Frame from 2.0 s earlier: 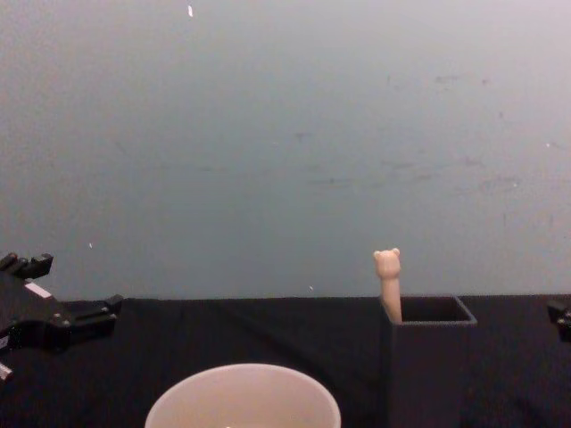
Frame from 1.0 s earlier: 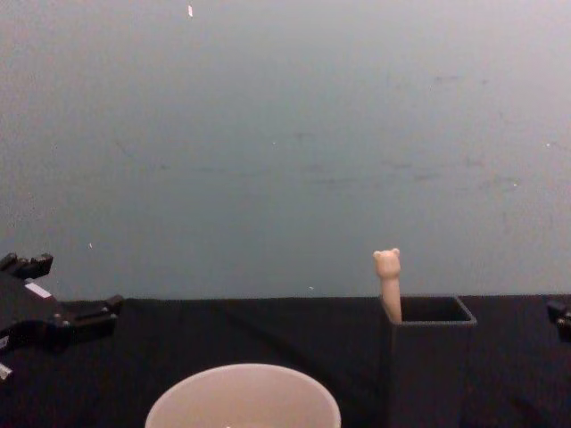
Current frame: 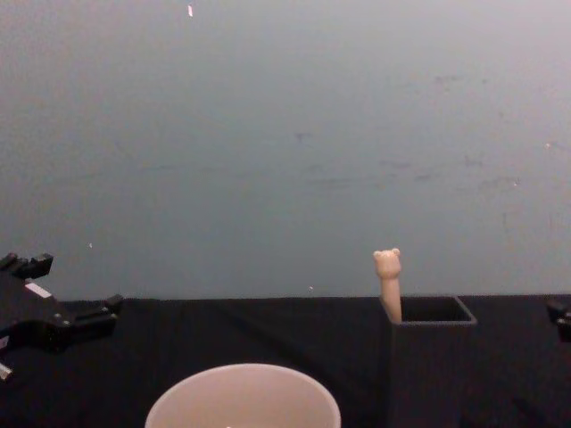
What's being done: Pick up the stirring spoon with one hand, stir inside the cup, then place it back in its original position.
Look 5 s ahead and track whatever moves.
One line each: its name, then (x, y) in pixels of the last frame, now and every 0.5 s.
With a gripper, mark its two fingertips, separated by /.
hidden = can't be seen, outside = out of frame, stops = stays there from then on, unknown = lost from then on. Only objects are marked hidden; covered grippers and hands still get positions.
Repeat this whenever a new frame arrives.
spoon with bear-shaped handle: (393, 342) (393, 342) (393, 342) (393, 342) (393, 342) (393, 342) (393, 342) (393, 342) (394, 341) (396, 340) (398, 324)
robot's right gripper: (557, 310)/outside (557, 310)/outside (535, 297)/outside (469, 245)/(532, 218) (407, 310)/(462, 274) (370, 300)/(425, 265) (355, 294)/(410, 263) (349, 294)/(404, 264) (356, 289)/(397, 267) (372, 281)/(387, 273) (375, 277)/(386, 272)

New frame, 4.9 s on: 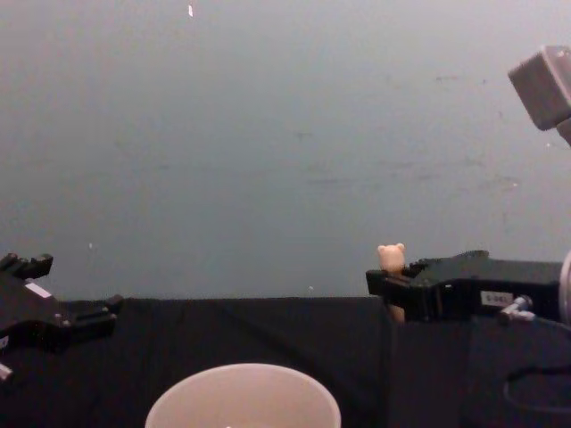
spoon with bear-shaped handle: (398, 337) (396, 271) (387, 205) (336, 192) (293, 244) (276, 307) (266, 346) (266, 350) (267, 354) (254, 358) (238, 361)
robot's right gripper: (375, 280)/(386, 274) (381, 215)/(392, 211) (367, 136)/(379, 132) (318, 113)/(330, 110) (267, 172)/(280, 168) (250, 238)/(264, 233) (247, 283)/(261, 276) (246, 290)/(259, 283) (245, 287)/(259, 280) (250, 290)/(264, 282) (215, 321)/(229, 310)

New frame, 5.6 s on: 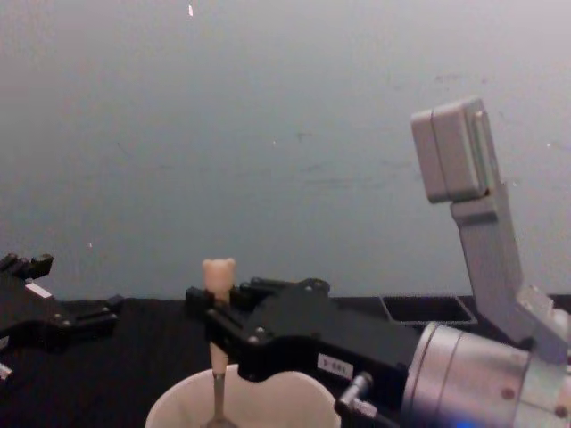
spoon with bear-shaped handle: (219, 366) (232, 371) (244, 377) (245, 381) (228, 363) (244, 349) (251, 356) (239, 374) (223, 370) (237, 354) (249, 347)
robot's right gripper: (197, 298)/(211, 289) (236, 280)/(250, 272) (255, 292)/(268, 283) (224, 309)/(238, 299) (193, 296)/(208, 287) (222, 277)/(236, 269) (251, 286)/(264, 277) (230, 304)/(244, 295) (193, 298)/(208, 289) (208, 282)/(222, 274) (229, 296)/(243, 287)

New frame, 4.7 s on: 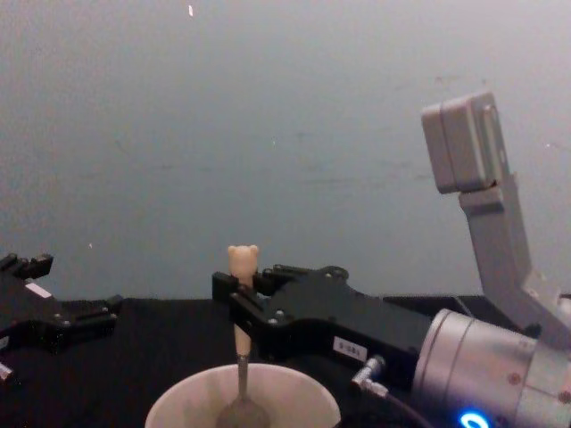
spoon with bear-shaped handle: (243, 347) (250, 343) (262, 268) (315, 193) (374, 160) (428, 185) (435, 228) (429, 283) (425, 323) (424, 337) (415, 341)
robot's right gripper: (223, 282)/(236, 274) (230, 290)/(244, 281) (244, 197)/(258, 190) (292, 100)/(306, 95) (372, 79)/(386, 75) (418, 112)/(431, 108) (429, 150)/(441, 145) (414, 214)/(426, 209) (408, 265)/(420, 259) (408, 276)/(421, 270) (400, 278)/(425, 266)

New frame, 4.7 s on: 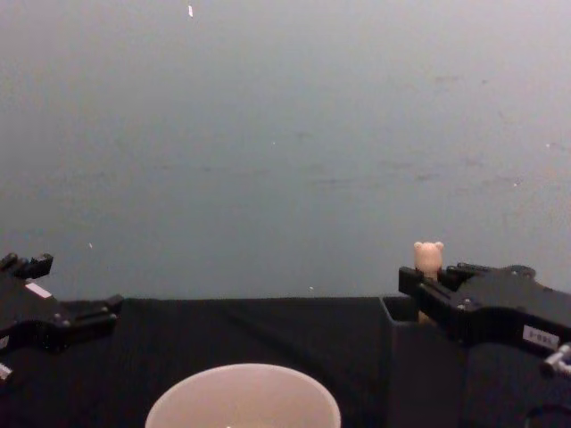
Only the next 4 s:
spoon with bear-shaped handle: (425, 338) (408, 343) stops
robot's right gripper: (409, 276)/(421, 270) (393, 280)/(429, 262) (381, 287)/(442, 257) (438, 195)/(509, 178) (468, 295)/(541, 275) (465, 310)/(536, 289) stops

